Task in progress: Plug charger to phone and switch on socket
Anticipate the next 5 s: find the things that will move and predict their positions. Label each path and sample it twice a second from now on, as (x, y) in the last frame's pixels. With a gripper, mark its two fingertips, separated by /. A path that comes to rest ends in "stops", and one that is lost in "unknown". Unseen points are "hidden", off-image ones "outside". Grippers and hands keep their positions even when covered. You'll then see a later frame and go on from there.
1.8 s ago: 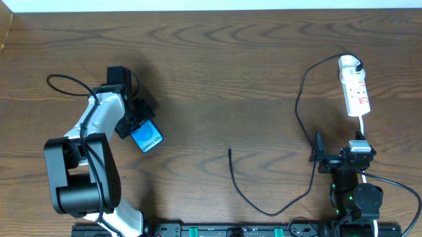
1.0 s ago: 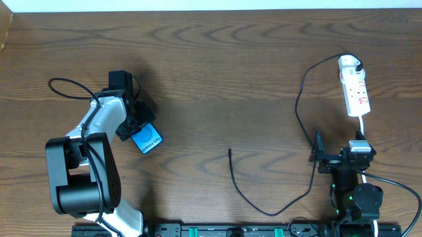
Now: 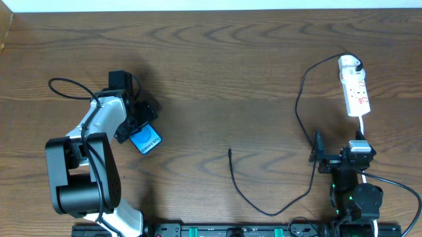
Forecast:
robot's left gripper: (127, 135)/(150, 119) (129, 131)/(153, 117) (131, 126)/(157, 115) (126, 125)/(154, 116) (130, 131)/(156, 120) stops

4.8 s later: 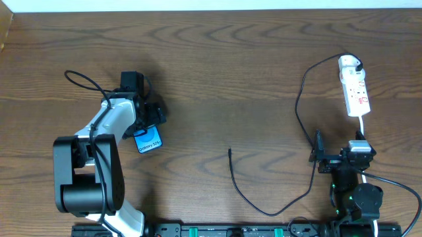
blue Galaxy phone: (143, 127) (144, 127) (144, 127) (144, 127) (144, 127) (144, 127) (144, 127) (146, 124) (162, 115) (187, 91) (197, 70)
robot's left gripper: (132, 130)/(158, 120) (133, 131)/(157, 122) (133, 133)/(157, 124) (135, 132)/(155, 124) (135, 132)/(155, 124) (135, 132)/(155, 124) (135, 133)/(155, 126) (133, 129)/(154, 121) (156, 119)/(174, 110) (184, 96)/(191, 78) (197, 78)/(195, 56)

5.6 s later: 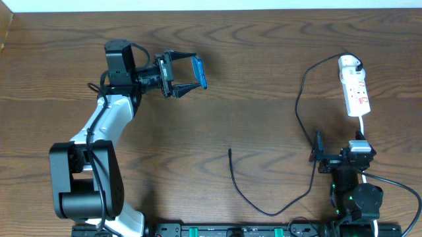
blue Galaxy phone: (199, 71) (199, 70) (199, 70) (199, 70) (199, 70) (199, 70) (199, 68) (197, 64) (191, 58) (198, 60) (207, 62)
robot's left gripper: (199, 80)/(195, 55) (199, 80)/(195, 55) (199, 80)/(195, 55) (199, 80)/(195, 55) (199, 80)/(195, 55) (199, 80)/(195, 55) (199, 76)/(194, 51) (198, 72)/(194, 49) (190, 66)/(187, 44) (197, 68)/(196, 47) (209, 71)/(210, 50)
robot's right gripper: (318, 132)/(356, 132) (318, 132)/(356, 132) (318, 132)/(356, 132) (318, 132)/(356, 132) (318, 131)/(356, 131) (319, 132)/(357, 132) (322, 130)/(360, 131) (311, 112)/(349, 105) (284, 78)/(311, 60) (274, 64)/(296, 48) (244, 74)/(264, 60)

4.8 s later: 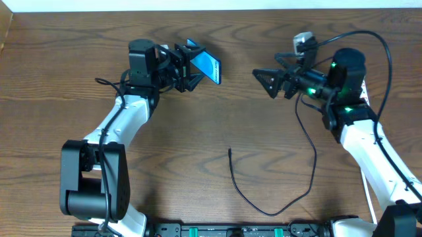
blue Galaxy phone: (204, 61) (211, 63) (213, 63) (220, 65) (225, 67) (228, 67) (230, 68) (243, 63) (269, 55) (250, 50) (225, 49)
robot's left gripper: (204, 70)/(204, 49) (209, 71)/(211, 51) (211, 72)/(212, 51) (214, 73)/(214, 51) (224, 76)/(225, 54) (231, 77)/(232, 55) (231, 77)/(232, 55) (230, 79)/(231, 51) (215, 64)/(215, 36) (211, 62)/(211, 34) (210, 62)/(207, 33)
robot's right gripper: (253, 71)/(273, 57) (239, 70)/(263, 56) (220, 80)/(243, 65) (216, 82)/(239, 66) (221, 78)/(242, 67) (227, 74)/(241, 68) (235, 71)/(236, 70) (239, 70)/(239, 70) (272, 55)/(272, 55) (256, 52)/(256, 52) (235, 51)/(235, 51)

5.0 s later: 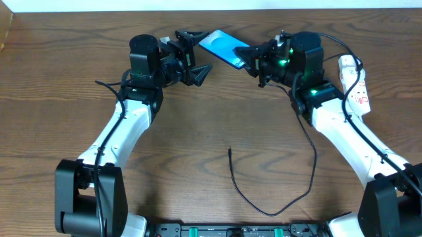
blue Galaxy phone: (225, 49) (216, 54) (210, 58) (209, 60) (210, 60) (209, 59) (214, 59) (182, 66) (150, 72) (146, 78) (146, 78)
robot's left gripper: (210, 62)/(207, 33) (211, 63)/(208, 34) (210, 59)/(208, 39) (210, 58)/(208, 40) (210, 53)/(209, 46) (209, 50)/(209, 49) (208, 50)/(208, 49) (177, 47)/(177, 46) (156, 56)/(156, 56) (152, 62)/(152, 62) (152, 62)/(152, 62)
robot's right gripper: (235, 51)/(235, 51) (221, 57)/(221, 57) (219, 58)/(219, 58) (216, 61)/(216, 61) (216, 61)/(216, 61) (216, 59)/(216, 62) (214, 41)/(217, 72) (231, 35)/(238, 55) (237, 43)/(248, 53) (234, 49)/(258, 56) (217, 78)/(248, 77)

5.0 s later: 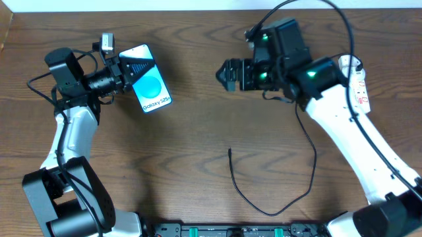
blue Galaxy phone: (146, 78) (146, 78) (146, 78) (146, 78) (146, 78) (146, 78) (146, 78) (146, 78) (144, 74) (138, 62) (134, 53)
black charger cable: (315, 160) (315, 160) (315, 160) (315, 160) (315, 160) (315, 160) (315, 160) (314, 159) (304, 155) (285, 145) (272, 137)
robot's left gripper: (152, 62)/(152, 62) (152, 62)/(152, 62) (152, 62)/(152, 62) (152, 62)/(152, 62) (152, 62)/(152, 62) (152, 62)/(152, 62) (152, 62)/(152, 62) (152, 62)/(152, 62) (152, 61)/(152, 61) (141, 38)/(141, 38) (139, 34)/(139, 34)
robot's right gripper: (217, 78)/(248, 77) (214, 127)/(244, 124) (216, 151)/(246, 146) (214, 164)/(243, 160) (218, 165)/(241, 163) (224, 166)/(238, 166) (224, 161)/(237, 161) (230, 160)/(230, 160) (209, 131)/(209, 131) (183, 101)/(183, 101) (171, 107)/(171, 107)

